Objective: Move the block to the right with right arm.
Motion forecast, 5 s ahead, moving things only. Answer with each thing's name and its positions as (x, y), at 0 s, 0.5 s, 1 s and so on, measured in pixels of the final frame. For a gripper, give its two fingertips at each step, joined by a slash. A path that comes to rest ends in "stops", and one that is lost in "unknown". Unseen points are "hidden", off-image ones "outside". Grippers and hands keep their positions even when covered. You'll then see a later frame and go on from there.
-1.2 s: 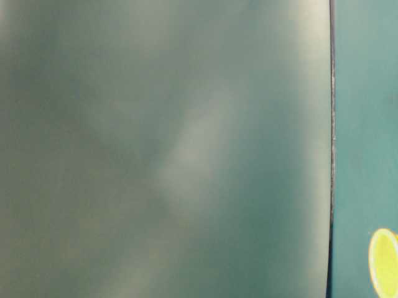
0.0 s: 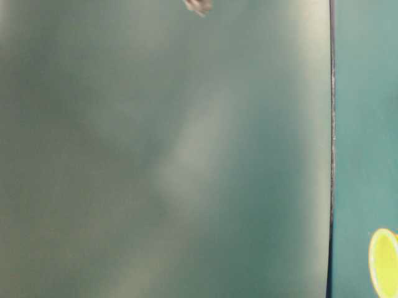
orange block: hidden hidden hidden hidden hidden (362, 30) (331, 11) hidden hidden hidden hidden
black robot gripper: (210, 8)/(203, 15) (318, 43)/(305, 51) (395, 43)/(387, 50) outside outside (372, 32)/(359, 39) (339, 11)/(327, 19) outside outside outside outside

